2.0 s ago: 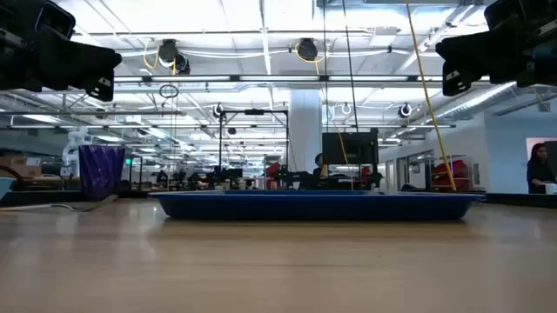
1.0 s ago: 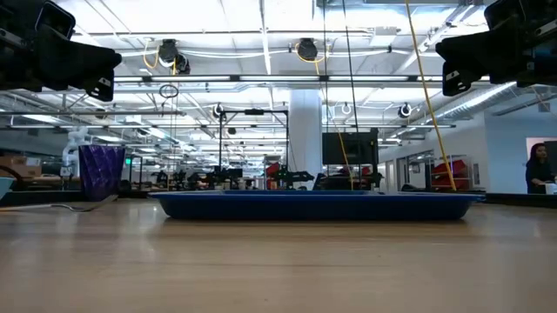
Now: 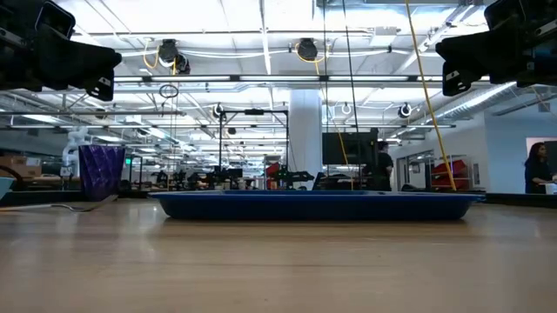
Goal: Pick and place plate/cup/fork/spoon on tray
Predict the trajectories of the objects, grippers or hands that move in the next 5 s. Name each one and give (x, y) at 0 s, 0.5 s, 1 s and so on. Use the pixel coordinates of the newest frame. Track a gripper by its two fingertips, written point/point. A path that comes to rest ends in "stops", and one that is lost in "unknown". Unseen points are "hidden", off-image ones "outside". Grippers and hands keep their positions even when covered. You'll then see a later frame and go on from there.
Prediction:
robot's left gripper: (120, 57)/(114, 54) (117, 20)/(111, 15) outside outside (184, 29)/(185, 29) (216, 63)/(217, 64) (209, 105)/(209, 105) (212, 129)/(208, 131) (217, 158)/(197, 168) (213, 174)/(183, 184) (213, 187)/(189, 196)
robot's right gripper: (442, 61)/(438, 64) (442, 61)/(438, 63) (432, 41)/(429, 43) (431, 21)/(428, 24) (415, 23)/(414, 25) (360, 61)/(360, 62) (349, 63)/(352, 65) (358, 82)/(361, 82) stops

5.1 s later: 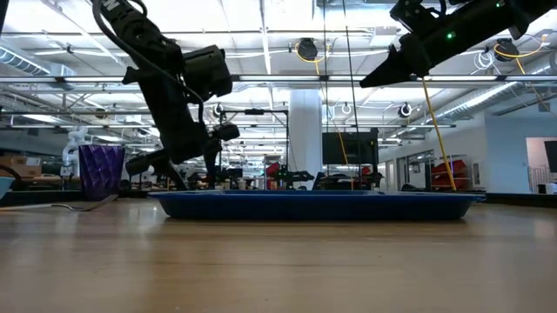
blue tray: (316, 205) (319, 205) (336, 204) (348, 201) (350, 162) (327, 140) (291, 151) (277, 151) (277, 153) (275, 169) (283, 170)
robot's left gripper: (214, 186)/(191, 196) (208, 205)/(197, 210) (208, 203)/(203, 205) (212, 195)/(208, 197) (215, 171)/(211, 173) (220, 141)/(218, 143) (220, 139)/(218, 140) (233, 124)/(232, 125) (258, 134)/(258, 135) (265, 152)/(265, 153) (270, 157)/(270, 158)
robot's right gripper: (361, 84)/(364, 83) (360, 83)/(363, 82) (360, 82)/(363, 82) (359, 81)/(363, 81) (359, 80)/(362, 80) (359, 80)/(362, 80) (356, 74)/(360, 75) (356, 74)/(360, 74) (357, 77)/(361, 78) (359, 81)/(363, 80) (363, 86)/(366, 87)

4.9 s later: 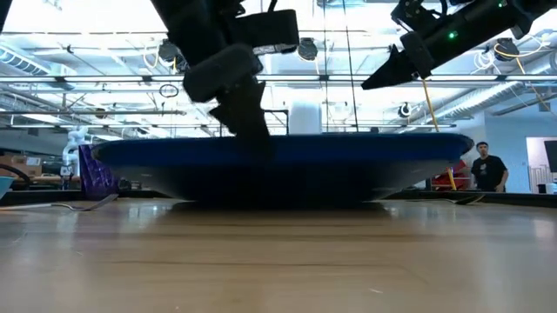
blue tray: (282, 169) (285, 176) (292, 193) (298, 207) stops
robot's left gripper: (270, 153)/(270, 154) (276, 167)/(277, 168) (282, 176)/(282, 178) (293, 172)/(294, 175) (240, 90)/(240, 92) (156, 101)/(155, 103) (154, 120)/(156, 121) (122, 126)/(125, 127) (103, 151)/(105, 153) (101, 156)/(103, 158) (115, 139)/(117, 141)
robot's right gripper: (363, 87)/(366, 87) (364, 80)/(367, 82) (366, 73)/(368, 76) (366, 73)/(368, 77) (366, 73)/(368, 77) (366, 74)/(369, 77) (371, 82)/(372, 85) stops

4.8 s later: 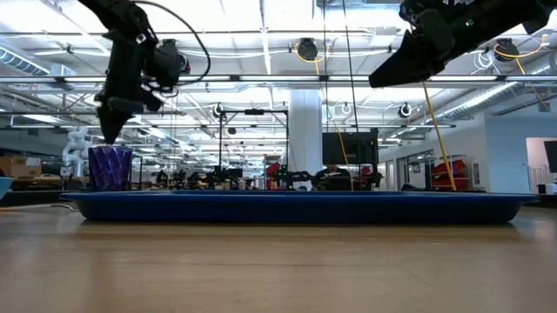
purple cup: (110, 173) (108, 173) (105, 173) (103, 167) (157, 133) (226, 125) (260, 138) (268, 149) (267, 157) (267, 160) (266, 162)
robot's left gripper: (110, 142)/(112, 144) (113, 147)/(115, 148) (109, 161)/(110, 162) (106, 162)/(106, 162) (159, 120)/(159, 120) (224, 99)/(224, 99) (265, 110)/(264, 110) (256, 132)/(254, 131) (257, 133)/(252, 132) (252, 118)/(242, 117) (235, 59)/(230, 55)
robot's right gripper: (370, 79)/(371, 84) (370, 79)/(371, 84) (369, 79)/(371, 84) (369, 79)/(371, 83) (367, 74)/(368, 77) (366, 72)/(367, 75) (370, 80)/(370, 82) (372, 84)/(373, 87) (373, 86)/(374, 88) (376, 83)/(374, 87) (374, 54)/(367, 60)

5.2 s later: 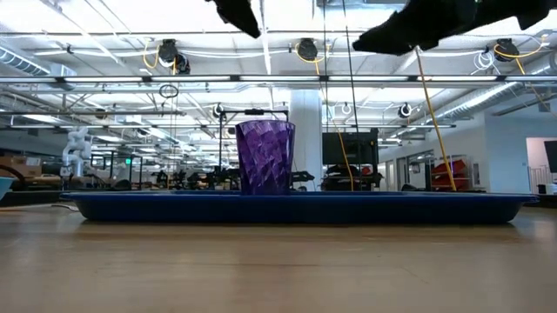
purple cup: (265, 163) (265, 163) (265, 163) (265, 163) (266, 162) (305, 148) (350, 134) (369, 158) (369, 163) (365, 168) (365, 169)
robot's left gripper: (258, 37)/(255, 30) (233, 39)/(232, 31) (209, 52)/(205, 43) (213, 33)/(209, 22) (212, 33)/(209, 22) (210, 42)/(207, 30) (210, 39)/(205, 27) (210, 39)/(205, 27) (210, 39)/(205, 28) (209, 40)/(205, 28) (207, 49)/(202, 38)
robot's right gripper: (359, 40)/(354, 46) (313, 63)/(309, 66) (283, 108)/(275, 109) (285, 114)/(278, 116) (284, 137)/(279, 136) (314, 126)/(314, 126) (351, 113)/(351, 113) (371, 137)/(371, 137) (367, 139)/(367, 139) (367, 139)/(366, 140) (371, 106)/(370, 108)

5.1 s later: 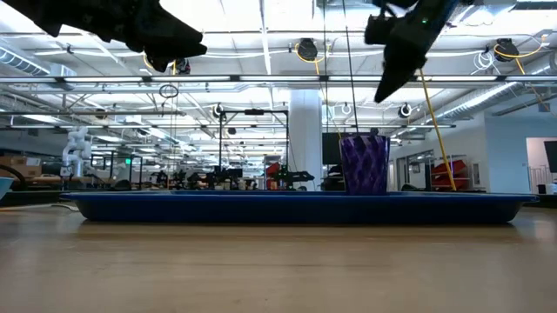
metal spoon: hidden hidden hidden hidden hidden hidden hidden hidden (423, 137) (384, 80) (351, 63)
robot's left gripper: (207, 49)/(202, 37) (208, 46)/(203, 34) (206, 52)/(201, 40) (203, 48)/(198, 35) (203, 47)/(198, 35) (203, 47)/(198, 35) (206, 38)/(201, 25) (208, 40)/(203, 28) (208, 40)/(203, 28) (215, 47)/(212, 46) (225, 10)/(219, 16)
robot's right gripper: (377, 100)/(377, 102) (406, 142)/(410, 142) (420, 160)/(423, 160) (441, 185)/(444, 184) (445, 192)/(448, 190) (439, 193)/(443, 191) (445, 201)/(449, 199) (451, 199)/(451, 199) (430, 145)/(430, 145) (375, 61)/(375, 61) (346, 56)/(346, 56)

